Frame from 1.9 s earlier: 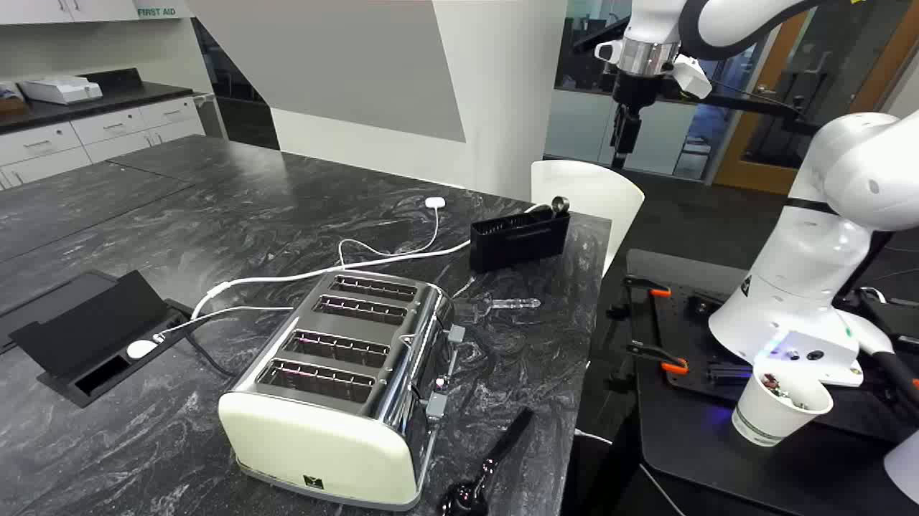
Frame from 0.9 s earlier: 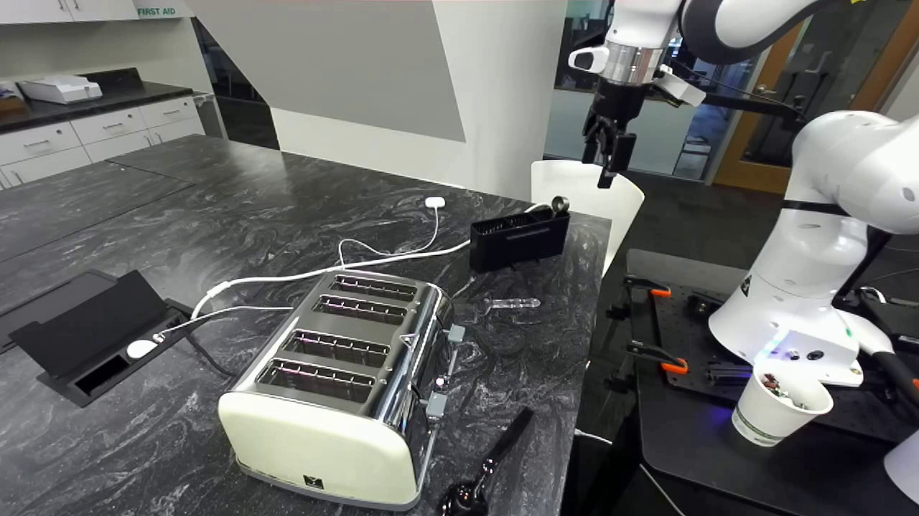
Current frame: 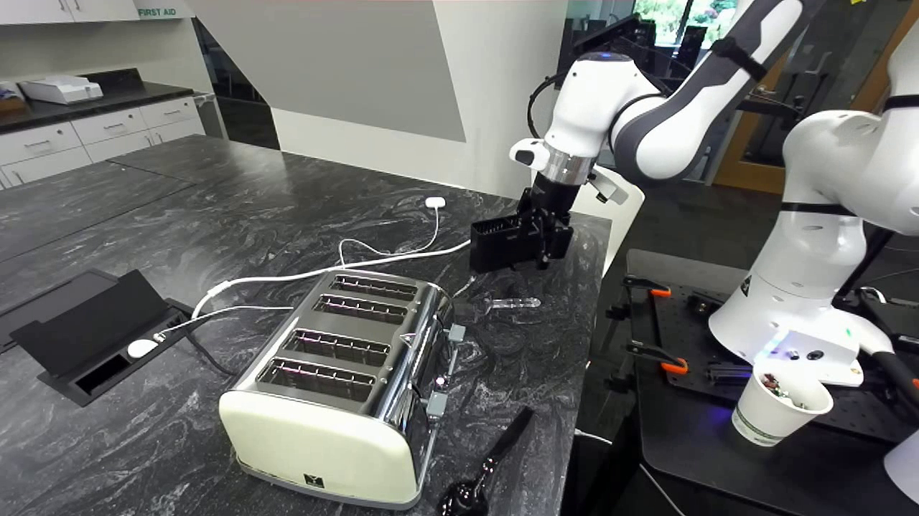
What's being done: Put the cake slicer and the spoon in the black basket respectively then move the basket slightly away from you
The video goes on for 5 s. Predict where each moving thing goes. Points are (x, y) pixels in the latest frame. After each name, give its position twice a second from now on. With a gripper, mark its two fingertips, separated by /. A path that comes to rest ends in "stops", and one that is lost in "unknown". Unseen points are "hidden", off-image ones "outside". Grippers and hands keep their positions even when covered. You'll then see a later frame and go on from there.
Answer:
clear plastic cake slicer: (488, 307) (488, 307) (488, 307) (488, 307) (488, 307) (488, 307) (488, 307) (486, 296) (485, 263) (484, 230) (487, 224)
gripper: (520, 239)/(539, 266) (520, 245)/(539, 272) (514, 256)/(531, 282) (502, 269)/(517, 295) (489, 279)/(503, 304) (489, 284)/(503, 308) (490, 292)/(501, 310) (493, 300)/(497, 307) (491, 280)/(493, 287) (494, 232)/(494, 239) (498, 225)/(498, 231)

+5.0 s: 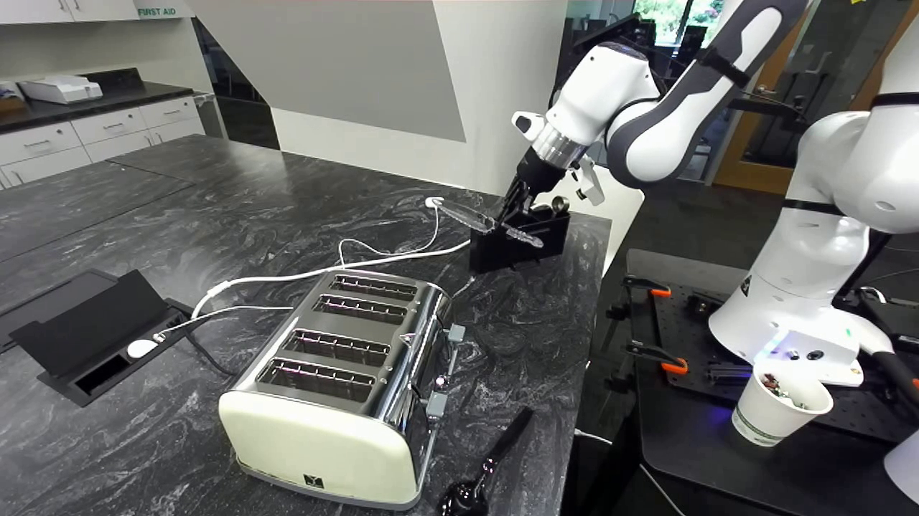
clear plastic cake slicer: (487, 224) (512, 203) (546, 168) (547, 168) (543, 162) (524, 150) (518, 138) (524, 126) (520, 132) hidden hidden
gripper: (498, 225)/(498, 231) (522, 204)/(521, 210) (558, 165)/(557, 171) (556, 170)/(556, 175) (553, 165)/(550, 170) (534, 154)/(527, 159) (528, 145)/(518, 148) (532, 137)/(521, 138) (528, 141)/(518, 141) (532, 137)/(522, 137) (528, 161)/(518, 160)

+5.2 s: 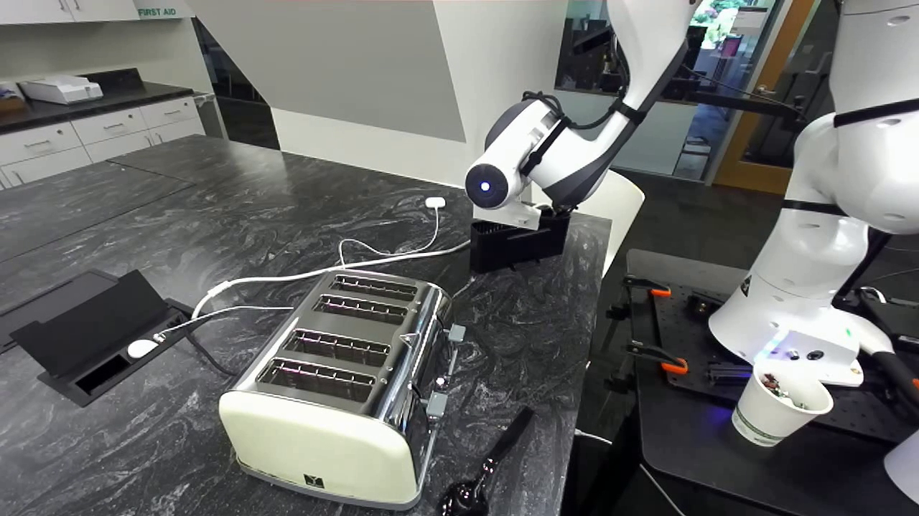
gripper: (526, 168)/(517, 167) (525, 179)/(517, 178) (528, 179)/(519, 178) (532, 173)/(523, 172) (535, 182)/(526, 181) (534, 195)/(525, 195) (532, 205)/(518, 203) (540, 204)/(507, 199) (541, 182)/(502, 178) (550, 161)/(507, 165) (566, 159)/(525, 172)

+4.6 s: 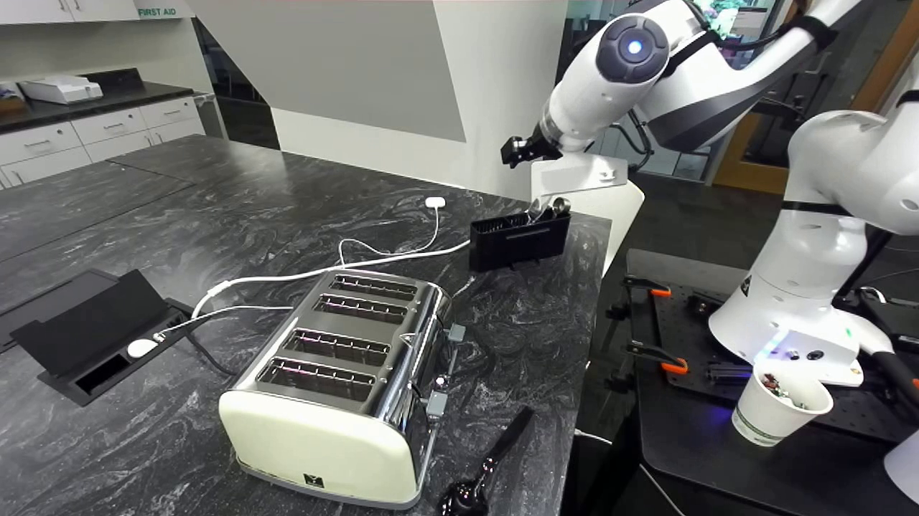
gripper: (554, 158)/(511, 165) (566, 160)/(525, 172) (561, 169)/(525, 190) (570, 202)/(549, 240) (546, 269)/(550, 318) (533, 350)/(561, 400) (538, 394)/(573, 445) (536, 404)/(578, 458) (518, 413)/(568, 460) (491, 413)/(543, 452) (481, 417)/(533, 453)

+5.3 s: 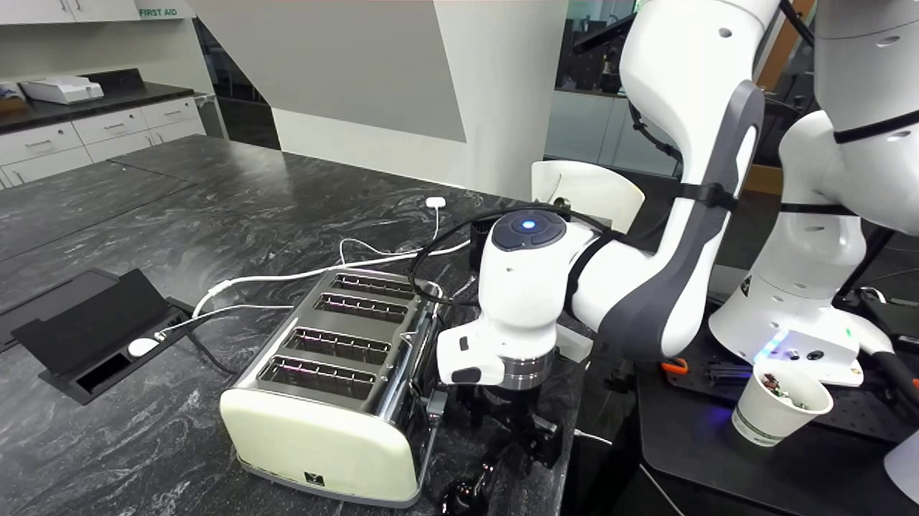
black serving spoon: (484, 469) (484, 469) (491, 466) (495, 463) (525, 415) (552, 338) (604, 243) (646, 204) (600, 175) (543, 141) (522, 138)
gripper: (477, 428)/(527, 465) (478, 452)/(512, 478) (491, 469)/(499, 475) (498, 464)/(502, 467) (530, 436)/(534, 439) (541, 353)/(544, 357) (608, 241)/(609, 245) (645, 225)/(647, 229) (584, 185)/(584, 188) (532, 149)/(529, 151) (516, 146)/(513, 147)

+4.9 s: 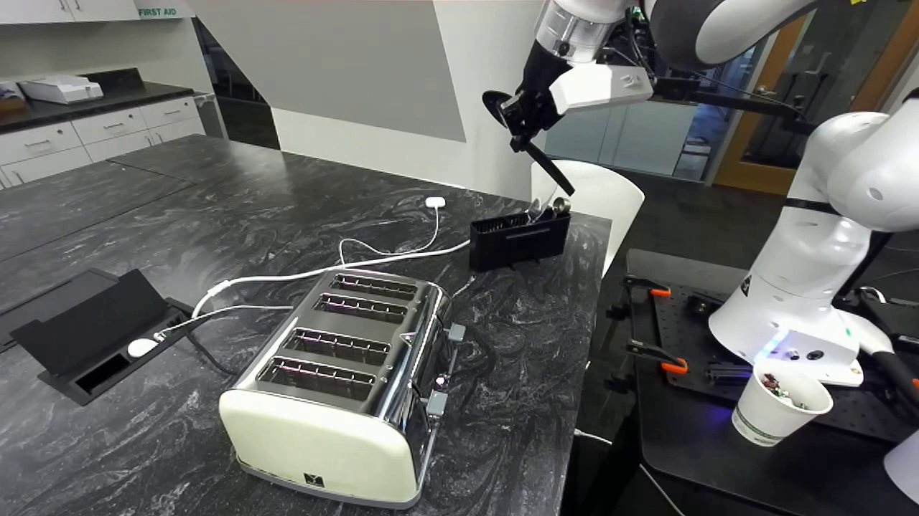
black serving spoon: (524, 139) (517, 135) (513, 117) (508, 98) (503, 109) (498, 132) (493, 152) (486, 167) (481, 186) hidden hidden
gripper: (517, 147)/(514, 147) (514, 138)/(510, 137) (513, 126)/(509, 126) (503, 97)/(499, 96) (501, 99)/(497, 98) (503, 126)/(499, 126) (499, 143)/(496, 142) (491, 154)/(488, 153) (488, 175)/(485, 175) (491, 191)/(485, 191) (500, 188)/(471, 188)

